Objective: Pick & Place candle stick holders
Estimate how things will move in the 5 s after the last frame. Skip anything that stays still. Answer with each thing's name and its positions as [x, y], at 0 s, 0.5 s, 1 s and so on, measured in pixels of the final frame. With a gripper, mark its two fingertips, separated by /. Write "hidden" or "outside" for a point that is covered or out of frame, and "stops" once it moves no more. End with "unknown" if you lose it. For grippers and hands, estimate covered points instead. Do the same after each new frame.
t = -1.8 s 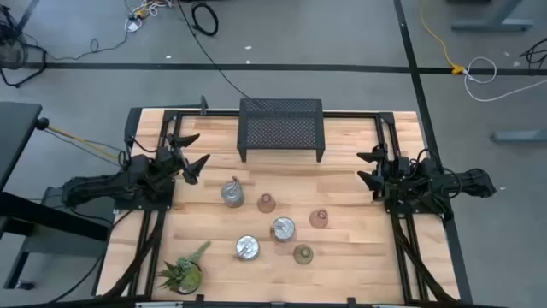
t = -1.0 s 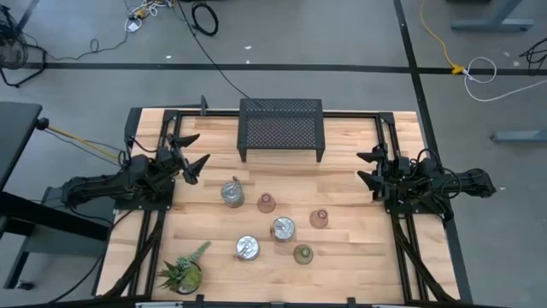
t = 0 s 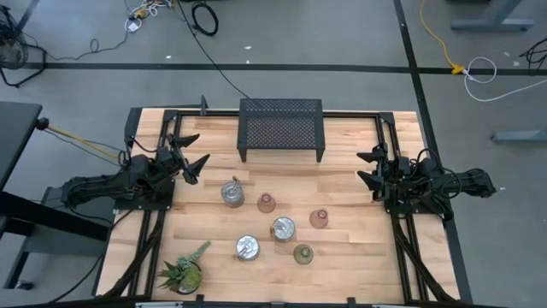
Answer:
robot's right gripper: [357, 171]/[356, 155] [362, 164]/[362, 149] [365, 164]/[361, 150] [330, 195]/[328, 185] [331, 220]/[328, 211] [330, 219]/[329, 211] [329, 219]/[330, 208] [324, 225]/[324, 213] [316, 226]/[317, 212] [313, 223]/[314, 213] [311, 217]/[312, 211]

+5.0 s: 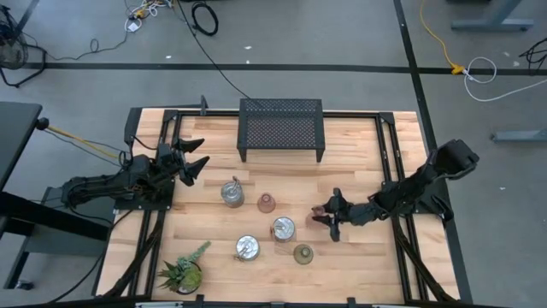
pink glass candlestick holder: [316, 217] [312, 169] [309, 133] [304, 119] [305, 107] [306, 104] [295, 104] [287, 104] stops
robot's right gripper: [311, 217]/[312, 211] [304, 174]/[306, 168] [305, 121]/[309, 116] [298, 109]/[302, 105] [301, 102]/[305, 98] [302, 98]/[305, 95] [287, 99]/[291, 96] [280, 101]/[283, 97] stops

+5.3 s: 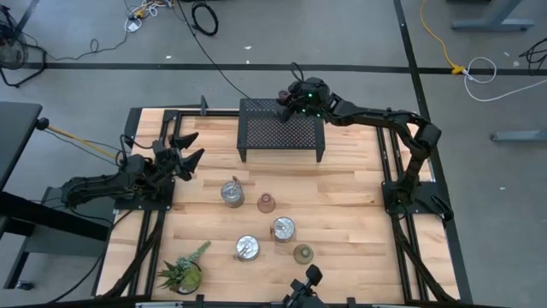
robot's right gripper: [277, 99]/[281, 96] [276, 100]/[279, 97] [275, 103]/[282, 96] [274, 99]/[283, 91] [276, 98]/[285, 89] [295, 172]/[296, 156] [317, 236]/[317, 222] [314, 257]/[315, 243] [312, 259]/[313, 246] [302, 262]/[304, 249] [299, 262]/[301, 249]

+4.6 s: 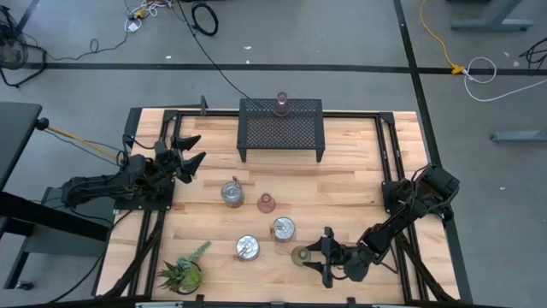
green glass candlestick holder: [301, 256] [301, 258] [302, 259] [303, 256] [310, 209] [307, 150] [301, 124] [298, 109] [302, 103] stops
robot's right gripper: [301, 263]/[303, 250] [299, 262]/[301, 249] [293, 260]/[295, 250] [294, 257]/[295, 250] [302, 211]/[304, 203] [300, 143]/[304, 137] [296, 115]/[299, 110] [289, 102]/[293, 98] [294, 96]/[299, 92] stops

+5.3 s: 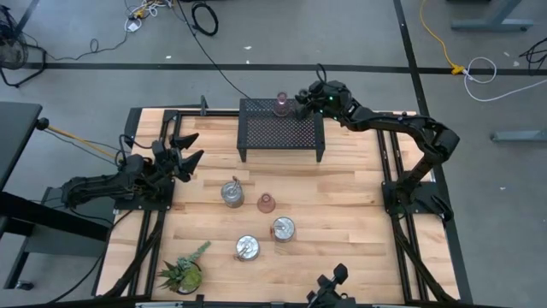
robot's right gripper: [295, 96]/[299, 92] [295, 97]/[301, 92] [292, 97]/[299, 92] [291, 98]/[300, 91] [292, 96]/[301, 89] [292, 113]/[300, 102] [287, 196]/[287, 180] [290, 254]/[290, 236] [285, 273]/[283, 255] [282, 261]/[284, 242] [285, 257]/[290, 232]

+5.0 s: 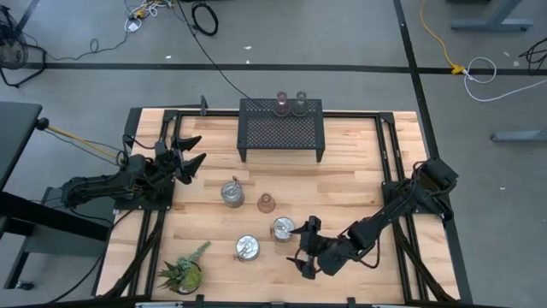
robot's right gripper: [285, 257]/[290, 232] [285, 246]/[290, 224] [284, 240]/[289, 218] [282, 237]/[289, 215] [280, 241]/[286, 218] [281, 239]/[287, 218] [277, 239]/[283, 217] [276, 239]/[282, 216] [279, 235]/[285, 213] stops

